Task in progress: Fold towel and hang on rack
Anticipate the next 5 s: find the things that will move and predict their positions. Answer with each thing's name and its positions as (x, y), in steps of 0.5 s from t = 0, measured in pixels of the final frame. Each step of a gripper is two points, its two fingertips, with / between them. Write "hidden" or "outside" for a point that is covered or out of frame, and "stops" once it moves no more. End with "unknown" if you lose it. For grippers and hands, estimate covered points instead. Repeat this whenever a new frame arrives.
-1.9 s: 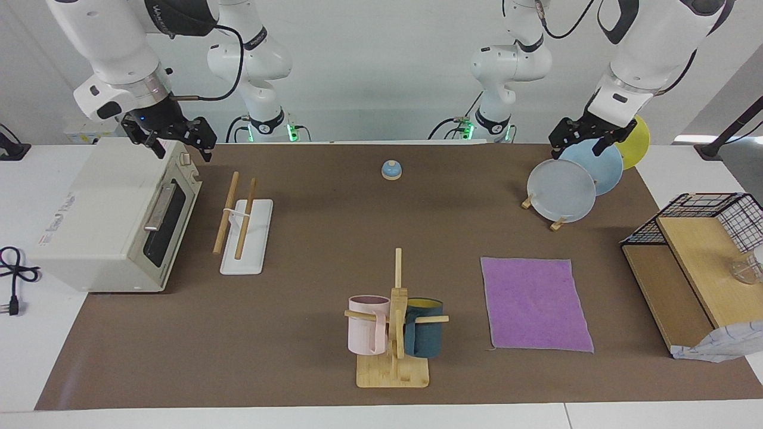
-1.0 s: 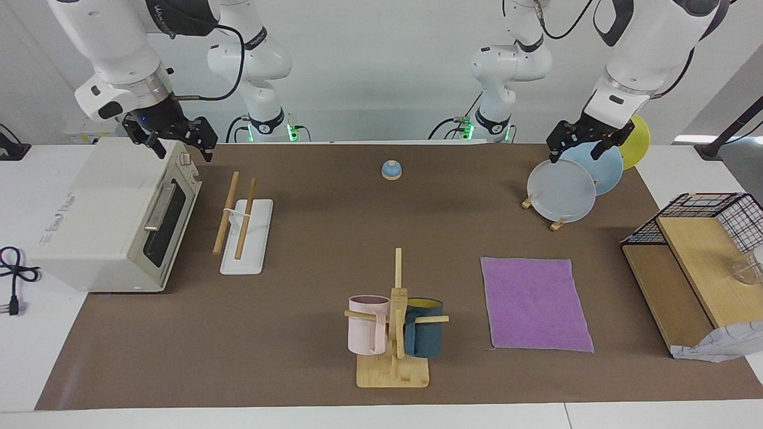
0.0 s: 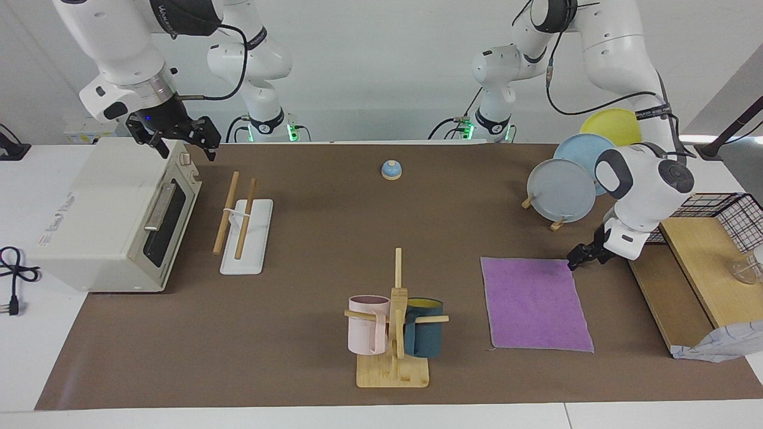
purple and grey towel: (536, 304) (536, 304) (536, 304) (536, 304) (536, 304) (532, 303) (513, 298) (495, 293) stops
robot's left gripper: (570, 271)/(596, 264) (565, 273)/(585, 267) (561, 272)/(575, 268) (565, 270)/(569, 269) (566, 270)/(567, 270) (551, 265)/(551, 265) (474, 252)/(474, 252) (467, 256)/(480, 256) (489, 253)/(518, 252) (488, 259)/(512, 259) (487, 264)/(503, 264)
robot's right gripper: (174, 155)/(217, 157) (206, 168)/(247, 165) (238, 179)/(273, 174) (273, 180)/(298, 181) (284, 176)/(302, 183) (288, 175)/(305, 183) stops

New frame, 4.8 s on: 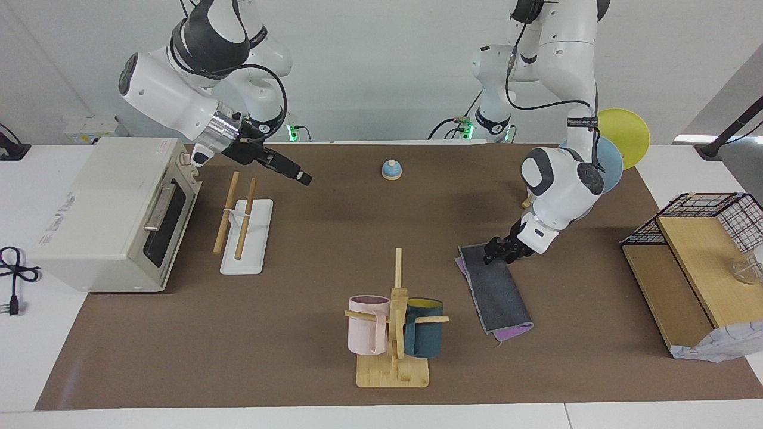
purple and grey towel: (495, 293) (494, 292) (494, 291) (487, 257) (467, 220) (440, 196) (431, 196) (422, 195) (420, 196) (418, 197) (392, 203)
robot's left gripper: (487, 263)/(508, 263) (491, 264)/(494, 264) (492, 264)/(493, 264) (499, 250)/(501, 249) (472, 208)/(473, 206) (437, 184)/(436, 182) (429, 183)/(428, 181) (429, 183)/(428, 181) (426, 182)/(425, 180) (426, 184)/(424, 179) (446, 198)/(440, 172)
robot's right gripper: (292, 174)/(309, 182) (292, 174)/(309, 182) (292, 174)/(309, 182) (299, 173)/(314, 183) (346, 164)/(353, 182) (395, 150)/(395, 173) (417, 158)/(418, 180) (414, 178)/(416, 198) (423, 189)/(423, 194) (423, 191)/(423, 191) (398, 194)/(398, 194)

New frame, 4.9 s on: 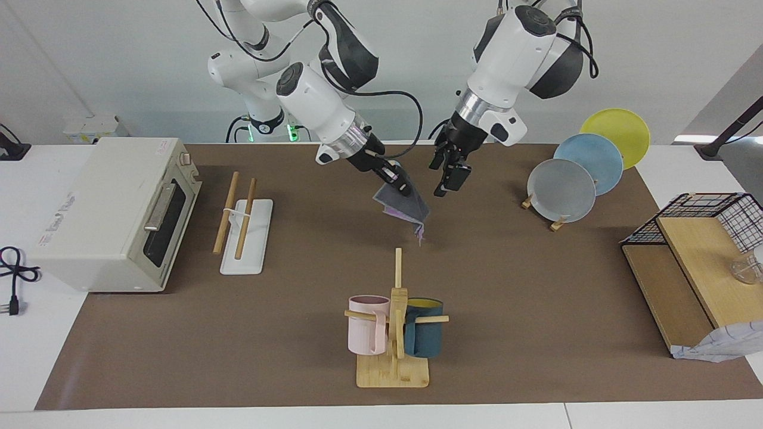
purple and grey towel: (403, 203) (343, 207) (283, 210) (247, 211) (229, 208) (231, 209) (236, 210) (240, 210) stops
robot's left gripper: (437, 194)/(431, 171) (502, 213)/(506, 189) (551, 210)/(571, 194) (554, 177)/(589, 172) (558, 160)/(597, 158) (559, 165)/(597, 163) stops
robot's right gripper: (411, 192)/(412, 192) (333, 208)/(334, 208) (265, 200)/(266, 200) (218, 199)/(219, 199) (201, 198)/(202, 198) (203, 196)/(204, 196) (190, 195)/(210, 195) (167, 183)/(208, 181) (167, 161)/(212, 158) (179, 158)/(223, 155) (177, 157)/(220, 156)

